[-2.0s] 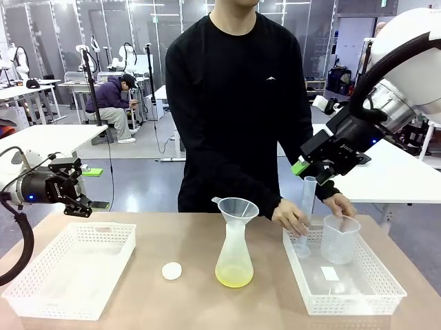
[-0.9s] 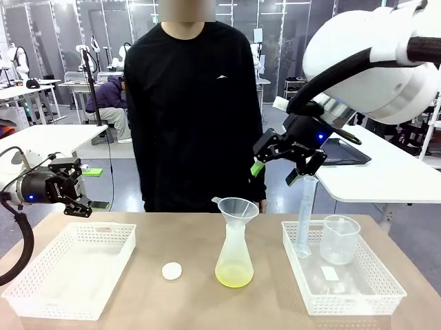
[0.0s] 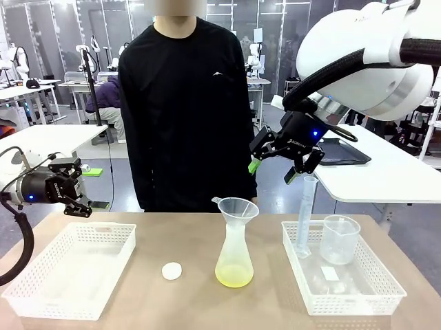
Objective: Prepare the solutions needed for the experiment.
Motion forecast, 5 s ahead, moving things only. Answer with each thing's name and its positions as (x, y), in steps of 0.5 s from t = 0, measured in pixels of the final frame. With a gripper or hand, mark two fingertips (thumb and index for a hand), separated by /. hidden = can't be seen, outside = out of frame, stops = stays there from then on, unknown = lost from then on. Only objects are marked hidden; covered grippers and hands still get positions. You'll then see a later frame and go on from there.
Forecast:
clear plastic funnel: (237, 212) (237, 212) (237, 212) (237, 212) (237, 212) (236, 212) (235, 211) (233, 201) (238, 183) (252, 180) (297, 192)
hand on the right: (252, 205)/(255, 211) (262, 214)/(265, 219) outside outside outside outside outside outside outside outside (257, 214)/(265, 220)
robot's right gripper: (283, 182)/(251, 170) (274, 200)/(241, 190) (269, 214)/(237, 204) (261, 227)/(234, 218) (251, 226)/(238, 221) (247, 222)/(247, 222) (247, 221)/(246, 221) (243, 210)/(242, 210) (249, 191)/(248, 191) (262, 186)/(261, 185) (310, 201)/(309, 200)

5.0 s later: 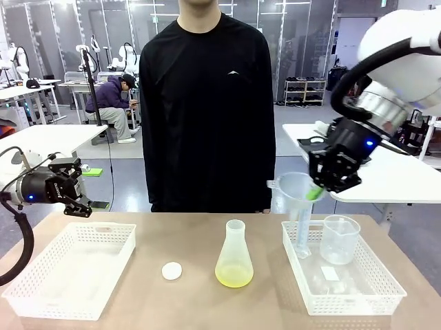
clear plastic funnel: (297, 192) (332, 206) (337, 227) (336, 249) (335, 267) (334, 277) (333, 276) stops
conical flask with yellow liquid: (234, 258) (234, 258) (225, 248) (214, 235) (215, 226) (219, 218) (227, 213) (235, 208) (220, 205) (204, 203) (199, 214)
white screw cap: (172, 271) (172, 271) (172, 271) (172, 271) (172, 271) (178, 256) (194, 218) (211, 180) (211, 164) (199, 168) (197, 181)
hand on the left: outside outside outside (161, 212)/(161, 220) (160, 213)/(159, 221) (167, 205)/(167, 214) (187, 185)/(189, 196) (206, 164)/(212, 178) (212, 156)/(214, 167) (201, 158)/(200, 170) (200, 171)/(197, 184)
hand on the right: (257, 214)/(265, 220) (248, 207)/(258, 218) (229, 206)/(239, 219) (208, 207)/(218, 219) (212, 191)/(213, 211) (216, 181)/(214, 204) (219, 182)/(223, 199) (223, 183)/(233, 194) (210, 180)/(217, 190) (198, 177)/(199, 187) (202, 179)/(200, 189)
robot's right gripper: (310, 201)/(309, 200) (350, 215)/(349, 214) (351, 245)/(349, 245) (356, 257)/(345, 251) (362, 251)/(338, 240) (363, 251)/(339, 241) (363, 251)/(339, 241) (362, 251)/(339, 241) (342, 238)/(320, 225) (314, 222)/(301, 202) (301, 206)/(298, 183)

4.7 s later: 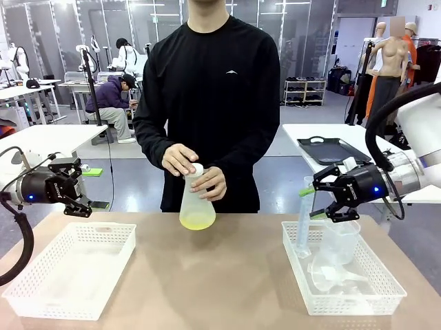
clear plastic funnel: (331, 274) (331, 274) (331, 274) (331, 274) (331, 274) (331, 274) (331, 274) (331, 274) (331, 274) (331, 274) (322, 260)
conical flask with yellow liquid: (197, 202) (200, 222) (203, 242) (206, 255) (209, 263) stops
white screw cap: (194, 170) (199, 189) (204, 208) (207, 220) (208, 229) stops
white perforated basket: (340, 269) (340, 269) (340, 269) (340, 269) (340, 269) (340, 269) (340, 269) (340, 269) (340, 269) (340, 269) (325, 255)
clear graduated cylinder: (305, 219) (305, 219) (305, 219) (305, 219) (305, 219) (305, 219) (305, 219) (305, 219) (305, 219) (305, 219) (299, 209)
clear plastic beaker: (340, 239) (340, 239) (340, 239) (340, 239) (340, 239) (340, 239) (340, 239) (340, 239) (340, 239) (340, 239) (331, 230)
hand on the left: (197, 158)/(195, 171) (202, 179)/(199, 193) (207, 200)/(203, 214) (205, 202)/(201, 214) (198, 192)/(195, 200) outside outside outside (256, 208)/(255, 216) (304, 252)/(311, 264) (322, 270)/(330, 286)
hand on the right: (194, 175)/(192, 186) (207, 182)/(206, 191) (221, 188)/(221, 195) (238, 196)/(238, 202) (257, 205)/(256, 211) (253, 203)/(253, 209) (249, 202)/(249, 207) (254, 196)/(252, 201) (277, 190)/(276, 194) (290, 200)/(290, 203) (296, 210)/(304, 213)
robot's left gripper: (102, 175)/(108, 204) (102, 175)/(108, 204) (102, 175)/(108, 204) (102, 175)/(108, 204) (102, 175)/(108, 204) (102, 175)/(108, 204) (116, 158)/(129, 179) (140, 165)/(153, 175) (136, 162)/(149, 172) (169, 153)/(180, 144) (182, 162)/(191, 150)
robot's right gripper: (308, 215)/(299, 193) (300, 204)/(298, 180) stops

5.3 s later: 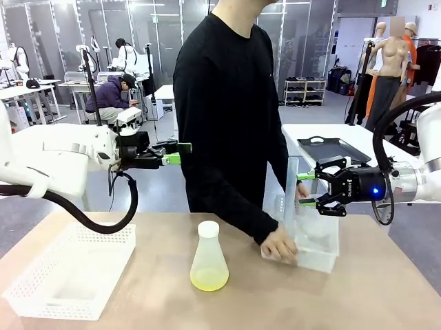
clear plastic funnel: (308, 238) (313, 192) (318, 146) (331, 147) (331, 148) (333, 148) (334, 148) stops
white perforated basket: (302, 233) (309, 189) (316, 144) (332, 144) (333, 145) (333, 145) (334, 145) (335, 146) stops
clear graduated cylinder: (290, 194) (294, 157) (298, 121) (316, 124) (318, 126) (318, 126) (318, 126) (318, 126) (319, 126) stops
clear plastic beaker: (318, 215) (318, 174) (318, 132) (333, 136) (335, 138) stops
hand on the left: (296, 249)/(296, 262) (312, 198)/(311, 207) (327, 146)/(326, 153) (342, 145)/(340, 153) (342, 147)/(340, 154) (344, 148)/(341, 154) (344, 148)/(342, 154) stops
hand on the right: (298, 196)/(303, 200) (301, 162)/(305, 166) (304, 127)/(307, 131) outside (322, 133)/(325, 138) (322, 133)/(325, 138) (322, 134)/(325, 138) (322, 134)/(325, 138) (322, 134)/(326, 138) stops
robot's left gripper: (181, 159)/(190, 147) (190, 175)/(203, 160) (189, 176)/(202, 161) (190, 192)/(207, 174) (189, 216)/(211, 196) (190, 227)/(212, 208) (190, 227)/(212, 208) (193, 235)/(215, 216) (196, 239)/(218, 220) (201, 242)/(224, 224) (202, 247)/(226, 229)

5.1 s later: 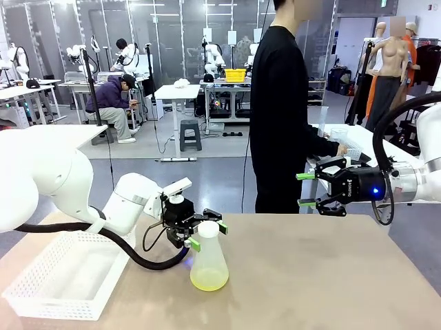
conical flask with yellow liquid: (209, 263) (209, 263) (207, 261) (206, 252) (204, 225) (190, 198) (149, 189) (99, 198) (76, 213) (77, 231) (82, 245)
white screw cap: (208, 229) (208, 229) (205, 225) (204, 218) (200, 189) (186, 161) (143, 152) (90, 160) (65, 176) (68, 195) (73, 212)
robot's left gripper: (202, 248)/(226, 230) (211, 248)/(225, 238) (219, 243)/(221, 242) (218, 240)/(221, 238) (215, 206)/(221, 203) (205, 176)/(210, 173) (158, 164)/(164, 161) (102, 176)/(107, 172) (82, 188)/(87, 185) (86, 209)/(91, 205) (92, 224)/(96, 219)

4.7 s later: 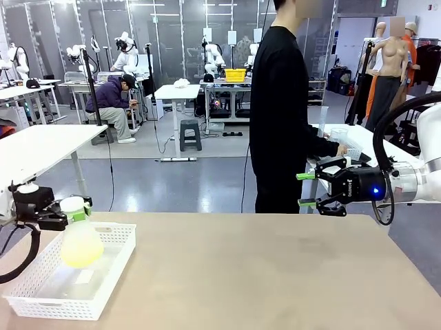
conical flask with yellow liquid: (79, 239) (83, 249) stops
white screw cap: (72, 204) (74, 217) (75, 219) stops
robot's left gripper: (90, 216)/(94, 212) (92, 228)/(96, 224) (91, 234)/(97, 227) (80, 242)/(96, 224) (70, 244)/(89, 223) (72, 241)/(90, 221) (72, 241)/(90, 221) (65, 237)/(83, 217) (32, 227)/(54, 211) (8, 216)/(34, 211) (12, 221)/(37, 217)

